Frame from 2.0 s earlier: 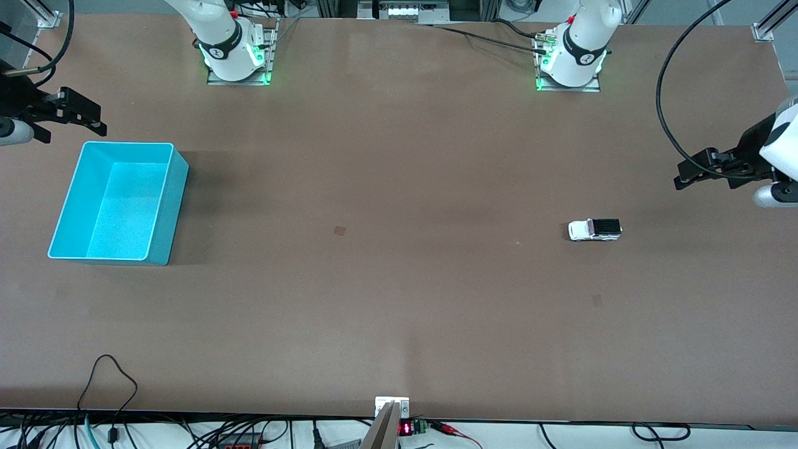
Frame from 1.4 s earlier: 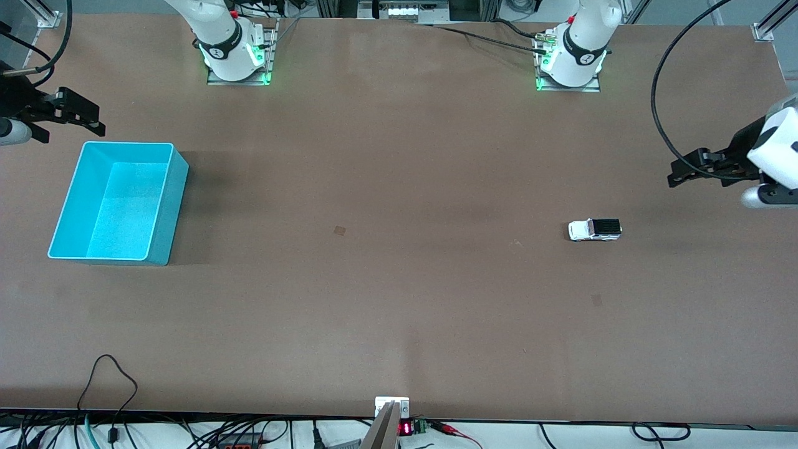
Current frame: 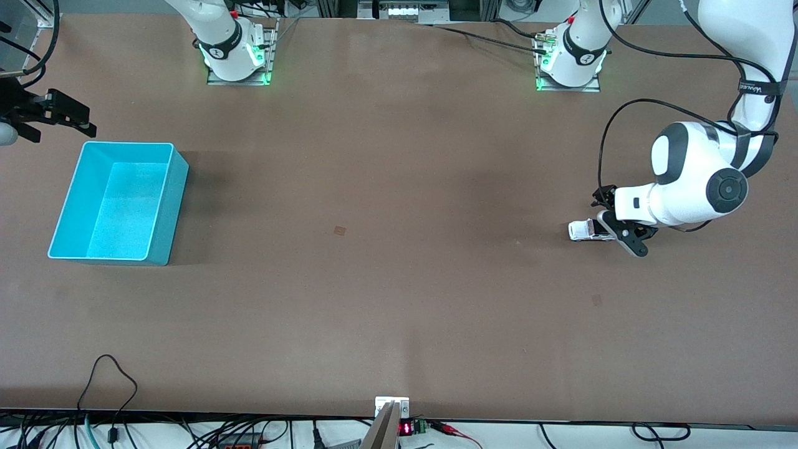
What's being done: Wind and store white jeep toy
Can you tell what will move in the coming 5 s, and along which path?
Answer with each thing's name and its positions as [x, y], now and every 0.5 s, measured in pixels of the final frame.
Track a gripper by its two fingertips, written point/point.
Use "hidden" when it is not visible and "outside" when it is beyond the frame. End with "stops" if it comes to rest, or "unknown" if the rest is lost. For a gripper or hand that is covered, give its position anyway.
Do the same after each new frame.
robot's left gripper: [594, 204]/[618, 229] [599, 207]/[611, 238] [599, 212]/[605, 244] [598, 209]/[602, 241] stops

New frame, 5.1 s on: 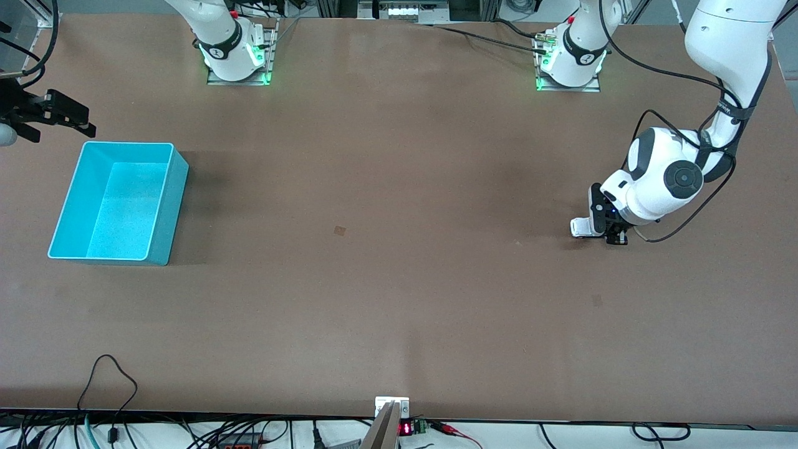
white jeep toy: [597, 227] [598, 227] [607, 227] [617, 227] [624, 226] [635, 225] [650, 224] [662, 224] [671, 224] [659, 224] [611, 223]
robot's left gripper: [600, 219]/[601, 236] [601, 219]/[603, 235] [611, 218]/[613, 235] [619, 218]/[622, 234] [629, 217]/[631, 234] [636, 217]/[639, 233] [653, 216]/[656, 233] [665, 216]/[668, 233] [676, 217]/[678, 233] [673, 215]/[676, 246] [666, 216]/[667, 251]

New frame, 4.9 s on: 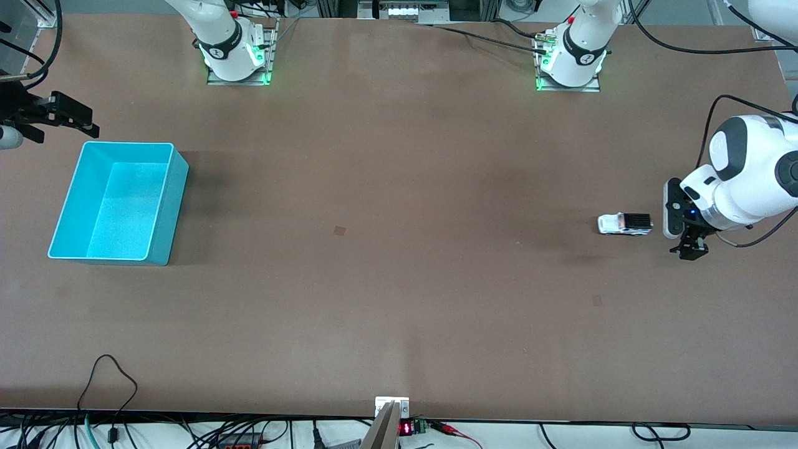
white jeep toy: [625, 223] [543, 221] [455, 218] [348, 214] [246, 211] [203, 210] stops
robot's left gripper: [671, 215]/[672, 250] [635, 218]/[638, 255] [606, 211]/[624, 247] [604, 218]/[639, 243] [609, 232]/[651, 241] [636, 238]/[682, 241] [653, 236]/[699, 237] [675, 228]/[725, 226] [679, 215]/[730, 213] [686, 206]/[738, 204] [678, 201]/[730, 200]
robot's right gripper: [45, 138]/[95, 133] [45, 137]/[95, 133] [45, 137]/[95, 132] [45, 136]/[95, 132] [45, 136]/[95, 132] [45, 137]/[96, 132] [50, 146]/[99, 142] [63, 158]/[111, 153] [80, 164]/[125, 158] [113, 172]/[154, 167] [147, 175]/[182, 162]

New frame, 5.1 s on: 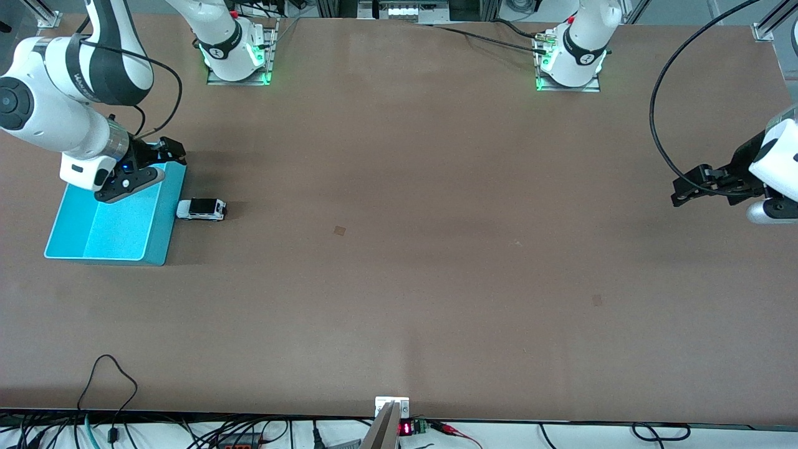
white jeep toy: [202, 210] [202, 210] [202, 210] [202, 210] [202, 210] [202, 210] [202, 208] [203, 205] [194, 200] [168, 193] [121, 183]
robot's right gripper: [146, 177]/[181, 162] [160, 200]/[182, 171] [177, 216]/[192, 185] [197, 220]/[209, 191] [201, 220]/[212, 191] [203, 219]/[214, 190] [202, 219]/[212, 192] [205, 215]/[211, 198] [198, 215]/[207, 198] [169, 198]/[185, 184] [108, 190]/[132, 180]

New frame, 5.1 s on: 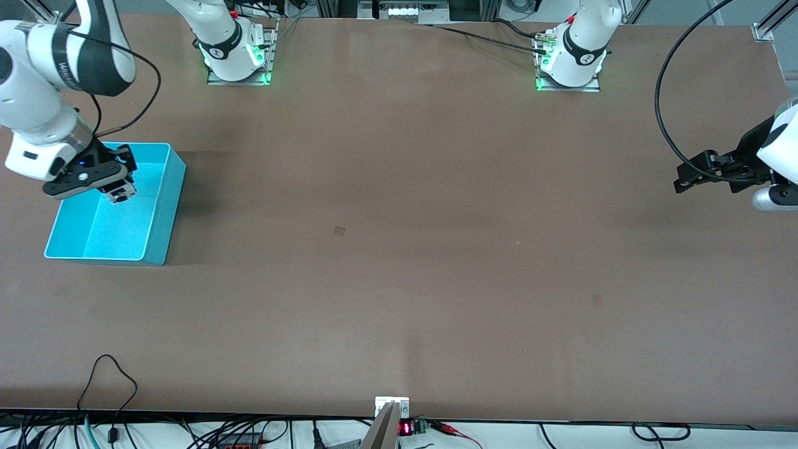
white jeep toy: [115, 182] [112, 184] [112, 189] [121, 200] [129, 204] [131, 209] [135, 211] stops
robot's right gripper: [103, 189]/[127, 180] [96, 187]/[120, 187] [100, 198]/[121, 200] [111, 207]/[131, 210] [117, 210]/[137, 213] [120, 216]/[138, 219] [123, 216]/[142, 219] [127, 218]/[147, 220] [115, 219]/[147, 224] [86, 211]/[121, 217] [57, 185]/[99, 188]

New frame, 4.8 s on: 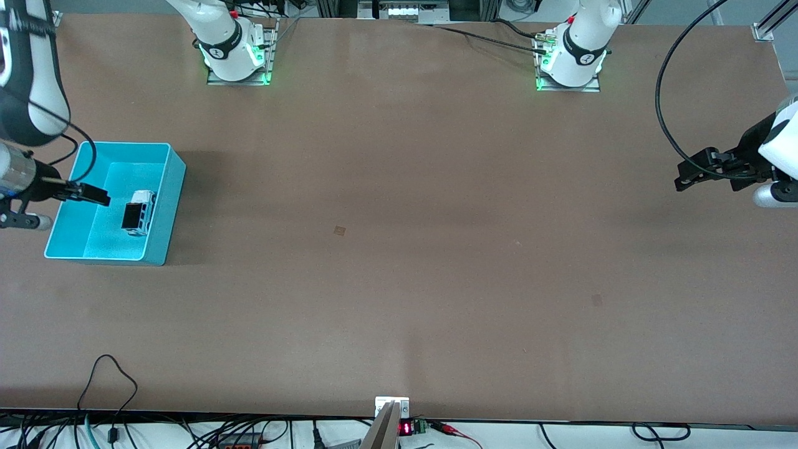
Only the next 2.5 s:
robot's right gripper: [66, 195]/[105, 200] [22, 175]/[72, 178] [16, 155]/[70, 156] [26, 157]/[80, 156] [35, 164]/[88, 163] [37, 164]/[90, 163]

